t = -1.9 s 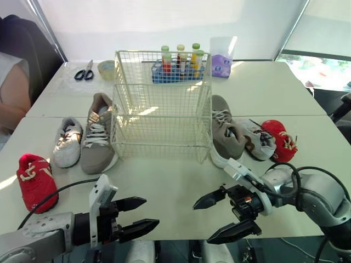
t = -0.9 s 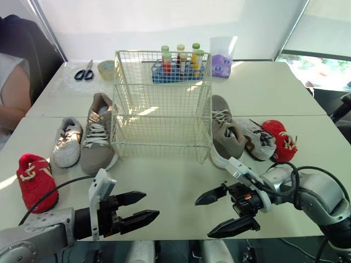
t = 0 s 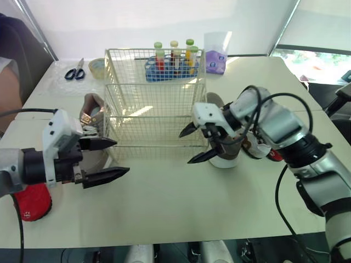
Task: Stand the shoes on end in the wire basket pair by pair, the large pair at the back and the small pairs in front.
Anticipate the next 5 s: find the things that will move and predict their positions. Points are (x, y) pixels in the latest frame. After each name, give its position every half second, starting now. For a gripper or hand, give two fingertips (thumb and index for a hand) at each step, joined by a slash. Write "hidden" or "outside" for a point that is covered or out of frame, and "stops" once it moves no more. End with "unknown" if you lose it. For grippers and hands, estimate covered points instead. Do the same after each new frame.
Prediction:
white wire basket: (156, 106) (161, 101) (163, 99) (163, 99) (163, 100) (157, 102) (158, 105) stops
left gripper: (117, 142)/(130, 169) (129, 145)/(143, 170) (129, 144)/(144, 167) (132, 144)/(147, 167) (135, 145)/(150, 167) (136, 146)/(150, 168) (136, 146)/(149, 168) (135, 143)/(149, 165) (142, 126)/(157, 143) (158, 125)/(175, 142) (162, 139)/(178, 157)
right gripper: (179, 137)/(187, 163) (182, 137)/(189, 158) (183, 133)/(191, 156) (183, 132)/(189, 150) (184, 132)/(186, 145) (184, 129)/(185, 142) (181, 131)/(182, 145) (176, 136)/(175, 157) (212, 102)/(200, 117) (255, 98)/(231, 105) (246, 132)/(220, 136)
hand on the right: outside outside (343, 102)/(335, 93) (344, 97)/(336, 90) (345, 93)/(338, 86) (343, 90)/(334, 85) (343, 90)/(333, 86) (334, 93)/(325, 88) (325, 95)/(315, 90) (315, 94)/(304, 91) (315, 95)/(305, 91)

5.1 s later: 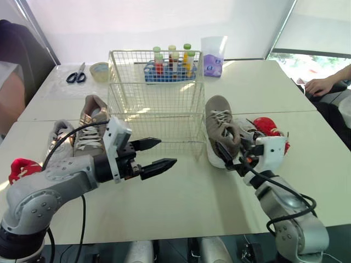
large grey sneaker: (223, 132) (221, 131) (226, 114) (244, 46) (205, 19) (174, 22) (154, 36) (121, 17) (110, 3) (124, 6) (139, 9)
small white sneaker: (249, 139) (247, 138) (245, 135) (243, 133) (243, 133) (243, 133) (243, 133) (243, 133) (240, 132) hidden hidden
left gripper: (161, 141)/(177, 159) (160, 141)/(175, 161) (154, 131)/(169, 149) (138, 92)/(151, 104) (116, 26)/(127, 30) (115, 0)/(124, 0) (111, 8)/(117, 5) (88, 5)/(87, 4) (84, 0)/(79, 0) (102, 2)/(98, 0) (120, 13)/(119, 10)
right gripper: (242, 138)/(216, 142) (239, 138)/(218, 143) (247, 115)/(233, 114) (273, 46)/(261, 42) (247, 13)/(230, 12) (216, 11)/(204, 20) (200, 26)/(192, 45) (249, 27)/(244, 34) (241, 12)/(236, 8) (209, 4)/(203, 3) (190, 0)/(184, 0)
hand on the right: (315, 95)/(305, 91) (315, 97)/(305, 91) (315, 96)/(306, 91) (325, 91)/(318, 90) outside outside outside (323, 105)/(314, 100) (319, 104)/(309, 98) (320, 107)/(310, 99) (321, 108)/(311, 99)

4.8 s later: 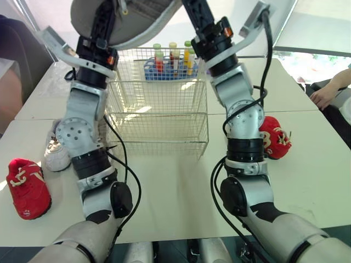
large grey sneaker: (132, 8) (149, 11) (167, 14) (176, 30) (181, 48) (175, 66) (177, 66) (183, 65) stops
large grey sneaker: (93, 137) (93, 137) (93, 137) (92, 137) (92, 138) (92, 138) (92, 137) (97, 135) (95, 135) (76, 90) (104, 67)
left gripper: (112, 3)/(109, 0) (130, 27)/(133, 25) (148, 52)/(157, 49) (146, 83)/(160, 91) (144, 108)/(162, 123) (124, 98)/(144, 111) (52, 78)/(74, 85) (78, 111)/(84, 113) (90, 121)/(97, 124) (61, 79)/(66, 82) (85, 51)/(93, 52)
right gripper: (189, 0)/(184, 0) (192, 0)/(186, 0) (195, 0)/(188, 0) (192, 19)/(183, 30) (195, 29)/(184, 50) (220, 13)/(206, 37) (227, 43)/(224, 77) (195, 137)/(206, 175) (196, 140)/(203, 177) (200, 124)/(203, 158) (213, 103)/(211, 135)
hand on the right: (321, 108)/(310, 99) (322, 108)/(311, 100) (322, 108)/(312, 100) (321, 107)/(310, 99) (322, 105)/(311, 97) (328, 99)/(320, 93) outside outside (324, 104)/(313, 100) (321, 101)/(311, 100) outside

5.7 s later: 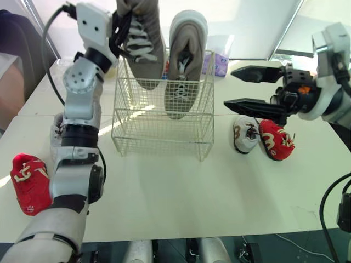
large grey sneaker: (185, 65) (188, 65) (192, 66) (196, 67) (192, 69) (191, 69) (188, 68) stops
large grey sneaker: (143, 34) (141, 48) (149, 62) (155, 63) (150, 65) (149, 66) (146, 66) stops
small white sneaker: (247, 134) (247, 134) (247, 134) (249, 136) (245, 134) (245, 133) (262, 98) (269, 48) (223, 50) (178, 53) (154, 41)
left gripper: (118, 11)/(132, 11) (114, 32)/(135, 48) (98, 50)/(120, 60) (112, 112)/(131, 124) (156, 142)/(172, 165) (172, 157)/(187, 184) (158, 139)/(173, 161) (141, 97)/(156, 112) (140, 71)/(152, 78) (138, 46)/(149, 45) (133, 26)/(139, 23)
right gripper: (230, 73)/(223, 103) (222, 77)/(216, 105) (216, 81)/(211, 108) (246, 102)/(235, 116) (251, 139)/(229, 142) (253, 145)/(230, 145) (268, 104)/(248, 106) (278, 55)/(260, 63) (246, 49)/(233, 70) (215, 43)/(207, 78) (198, 30)/(191, 59)
hand on the right: outside outside outside outside (310, 90)/(303, 89) (311, 89)/(304, 89) (313, 75)/(308, 79) (318, 59)/(313, 64) outside outside outside

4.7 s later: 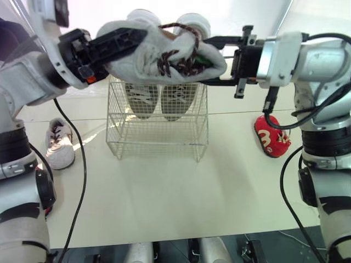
small white sneaker: (160, 54) (150, 32) (139, 11) (159, 12) (186, 19) (199, 45) (191, 101) (188, 106) (191, 106) stops
small white sneaker: (60, 144) (61, 143) (62, 143) (62, 143) (61, 143) (61, 144) (60, 144) (60, 144) (63, 142) (62, 142) (54, 97)
left gripper: (137, 36)/(148, 32) (130, 19)/(134, 17) (122, 3)/(121, 3) (127, 36)/(129, 39) (135, 80)/(142, 88) (139, 112)/(149, 122) (138, 124)/(146, 137) (129, 128)/(137, 140) (57, 125)/(61, 129) (52, 134)/(52, 140) (43, 89)/(45, 94)
right gripper: (202, 41)/(196, 81) (195, 22)/(188, 44) (188, 4)/(180, 7) (197, 0)/(190, 0) (211, 0)/(206, 0) (211, 22)/(207, 29) (189, 77)/(188, 102) (208, 71)/(202, 100) (199, 118)/(206, 153) (193, 131)/(202, 168) (201, 124)/(207, 156)

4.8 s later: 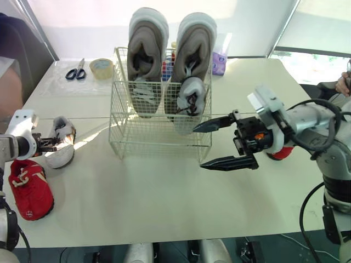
large grey sneaker: (147, 62) (150, 62) (153, 64) (158, 65) (158, 65) (157, 65) (154, 66) (152, 67) (149, 67) (144, 66) (145, 64)
small white sneaker: (61, 142) (44, 28) (119, 44) (138, 75) (144, 91) (147, 101) (147, 106) (146, 106) (144, 107) (140, 107) (140, 107)
small red sneaker: (276, 139) (278, 139) (278, 139) (279, 140) (278, 140) (277, 139) (276, 139) (275, 139) (276, 131) hidden (214, 2)
left gripper: (59, 140)/(57, 149) (19, 14)/(26, 11) (101, 44)/(112, 44) (124, 78)/(133, 77) (126, 95)/(138, 96) (116, 105)/(138, 112) (150, 130)/(173, 148) (178, 151)/(198, 174) (168, 148)/(187, 169) (110, 79)/(122, 87) (69, 18)/(75, 19)
right gripper: (192, 130)/(200, 166) (214, 113)/(218, 141) (224, 102)/(224, 124) (227, 110)/(227, 133) (226, 110)/(223, 130) (231, 111)/(223, 128) (268, 128)/(249, 134) (287, 141)/(264, 142) (286, 135)/(265, 135) (271, 52)/(251, 51) (222, 0)/(206, 15)

